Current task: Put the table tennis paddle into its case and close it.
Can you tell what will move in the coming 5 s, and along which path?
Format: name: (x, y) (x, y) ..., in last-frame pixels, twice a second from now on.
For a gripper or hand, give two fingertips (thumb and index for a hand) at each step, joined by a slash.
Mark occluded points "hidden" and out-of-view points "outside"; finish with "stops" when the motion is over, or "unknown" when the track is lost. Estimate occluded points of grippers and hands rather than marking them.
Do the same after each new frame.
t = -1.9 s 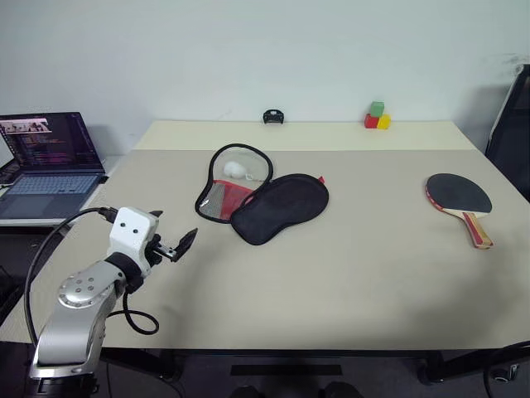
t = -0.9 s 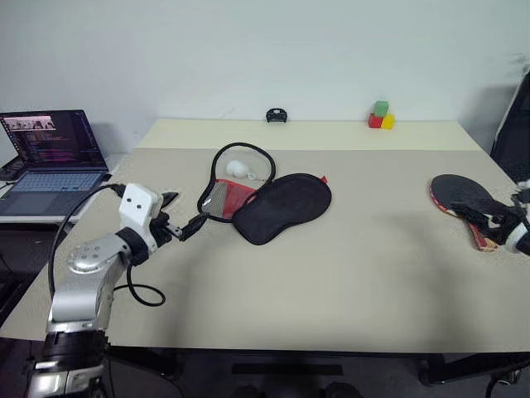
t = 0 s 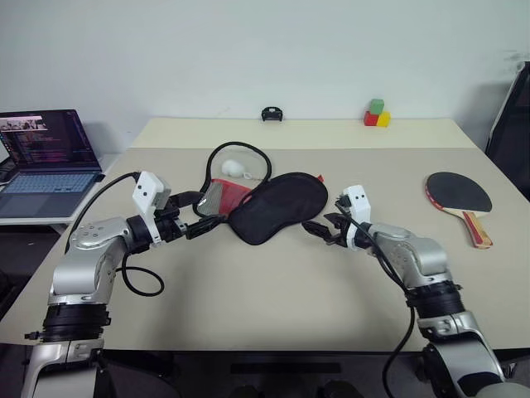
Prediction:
black and red paddle case: (258, 195) (255, 195) (252, 193) (255, 196) (291, 213) (313, 216) (326, 209) (326, 212) stops
white zipper charm: (233, 169) (229, 169) (225, 169) (227, 170) (255, 177) (269, 185) (278, 187) stops
left gripper: (205, 194)/(228, 216) (203, 196)/(225, 219) (203, 196)/(225, 218) (205, 197)/(228, 221) (240, 202)/(259, 230) (262, 205)/(279, 235) (266, 206)/(283, 236) stops
right gripper: (323, 215)/(301, 223) (306, 209)/(289, 217) (275, 210)/(265, 214) (284, 214)/(279, 220) (335, 229)/(327, 237) (364, 226)/(359, 232) (383, 212)/(378, 218) (379, 209)/(375, 214) (384, 212)/(379, 215) (387, 212)/(372, 215) (382, 206)/(370, 217)

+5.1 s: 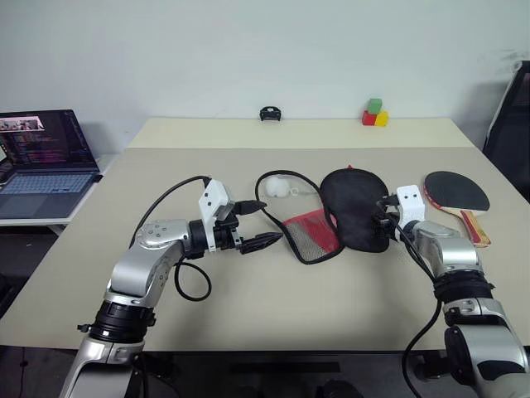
table tennis paddle: (460, 201) (460, 201) (460, 201) (460, 201) (460, 201) (460, 201) (460, 201) (454, 209) (441, 229) (432, 240) (427, 242)
right gripper: (381, 204)/(369, 217) (387, 205)/(378, 216) (388, 206)/(380, 215) (388, 204)/(369, 213) (416, 203)/(390, 205) (441, 210)/(416, 214) (465, 216)/(443, 223) (471, 232)/(457, 238) (464, 259)/(449, 265) (455, 272)/(438, 277) (449, 267)/(424, 271)

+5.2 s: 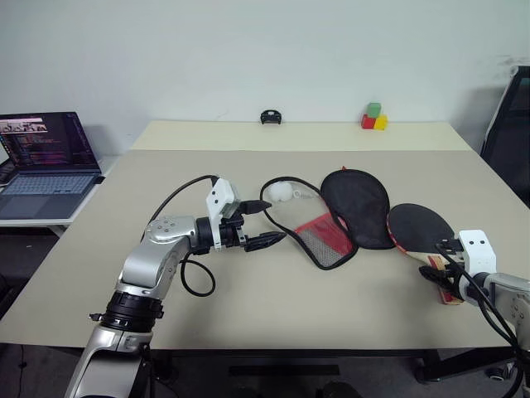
table tennis paddle: (425, 243) (407, 228) (384, 209) (364, 197) (360, 198) (356, 199) (357, 200) (359, 202) stops
left gripper: (272, 204)/(287, 234) (268, 205)/(284, 234) (265, 204)/(280, 233) (263, 204)/(278, 233) (263, 205)/(278, 234) (263, 206)/(278, 235) (262, 206)/(278, 235) (261, 207)/(278, 235) (261, 207)/(277, 236) (248, 208)/(266, 234) (236, 210)/(257, 229)
right gripper: (446, 265)/(419, 269) (426, 249)/(404, 253) (401, 229)/(384, 234) (379, 216)/(366, 220) (375, 213)/(359, 216) (371, 211)/(353, 211) (371, 210)/(344, 214) (371, 209)/(344, 214) (372, 210)/(344, 216) (373, 204)/(348, 212) (379, 200)/(360, 212)

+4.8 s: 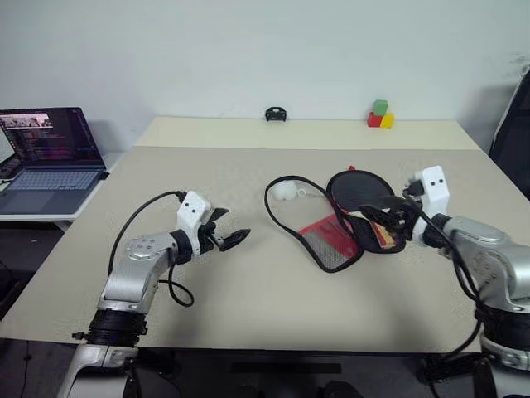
black and red paddle case: (337, 218) (337, 218) (340, 218) (373, 201) (370, 211) (370, 211) (366, 210) (360, 209) (352, 211) (331, 229) (302, 259)
table tennis paddle: (362, 205) (362, 205) (366, 205) (369, 206) (369, 206) (369, 206) (364, 205) (359, 204) (352, 207) (331, 224) (302, 250)
white zipper charm: (283, 190) (283, 190) (287, 190) hidden hidden (289, 187) (286, 187) (282, 187) (278, 187) (276, 189) (269, 197)
left gripper: (229, 210)/(251, 230) (245, 211)/(266, 228) (272, 214)/(292, 232) (356, 170)/(377, 192) (331, 160)/(354, 183) (280, 169)/(301, 195) (276, 169)/(297, 194) (272, 168)/(294, 193) (260, 187)/(279, 214) (247, 236)/(259, 265) (244, 261)/(250, 294)
right gripper: (379, 199)/(359, 208) (379, 201)/(361, 219) (390, 203)/(375, 222) (419, 197)/(401, 216) (416, 201)/(397, 216) (417, 197)/(389, 202) (399, 207)/(379, 211) (384, 213)/(372, 216) (369, 219)/(362, 222) (342, 240)/(337, 244) (315, 267)/(310, 272)

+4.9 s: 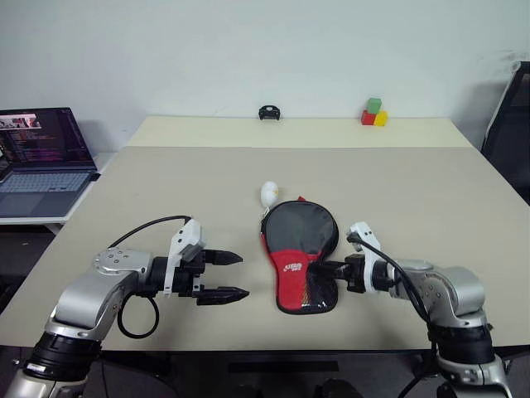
black and red paddle case: (301, 255) (302, 276) stops
table tennis paddle: (301, 246) (302, 266) (300, 272) stops
white zipper charm: (269, 194) (270, 209) (270, 213) (270, 213) (270, 213) (272, 213) (272, 213) (270, 213) (271, 214) (275, 216) (270, 215)
left gripper: (243, 260)/(250, 293) (244, 264)/(249, 299) (244, 265)/(249, 301) (243, 266)/(248, 302) (235, 249)/(246, 280) (226, 226)/(242, 251) (223, 201)/(242, 221) (260, 199)/(277, 218) (265, 209)/(280, 225) (269, 214)/(279, 221) (265, 213)/(276, 221)
right gripper: (313, 263)/(308, 268) (321, 284)/(316, 289) (318, 290)/(311, 295) (345, 273)/(327, 287) (343, 244)/(322, 267) (320, 240)/(300, 264) (301, 236)/(283, 262) (298, 238)/(279, 264) (297, 240)/(278, 266) stops

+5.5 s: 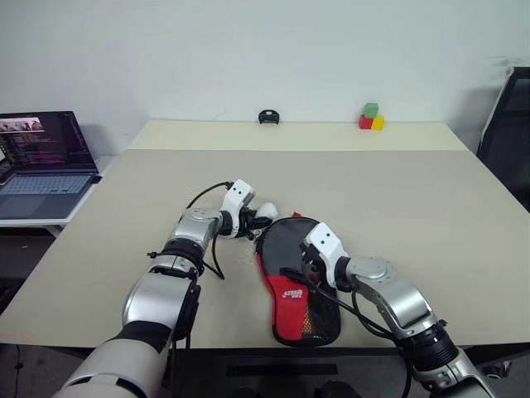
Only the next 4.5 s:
black and red paddle case: (300, 279) (300, 280) (301, 281) (301, 281) (301, 281) (304, 281) (308, 281) stops
table tennis paddle: (299, 269) (300, 270) (301, 271) (301, 271) (301, 271) (304, 271) (308, 271) stops
white zipper charm: (266, 215) (267, 213) (270, 214) (271, 215) (271, 214) (283, 206) (302, 198) (312, 194) hidden (337, 217)
white VR controller: hidden hidden hidden hidden hidden hidden hidden hidden (51, 208) (28, 217)
left gripper: (262, 212)/(272, 221) (263, 201)/(281, 213) (266, 201)/(286, 215) (267, 206)/(284, 218) (267, 207)/(279, 216) (280, 201)/(288, 207) (299, 193)/(307, 199) (316, 192)/(323, 197) (332, 196)/(338, 201) (335, 211)/(342, 219)
right gripper: (299, 245)/(279, 270) (299, 245)/(279, 270) (299, 245)/(280, 271) (300, 246)/(280, 271) (300, 246)/(281, 272) (304, 247)/(283, 272) (311, 250)/(288, 273) (314, 255)/(291, 275) (315, 261)/(293, 279) (314, 262)/(291, 280)
human hand: outside outside outside outside outside outside outside outside (65, 179)/(99, 204) (38, 190)/(71, 215)

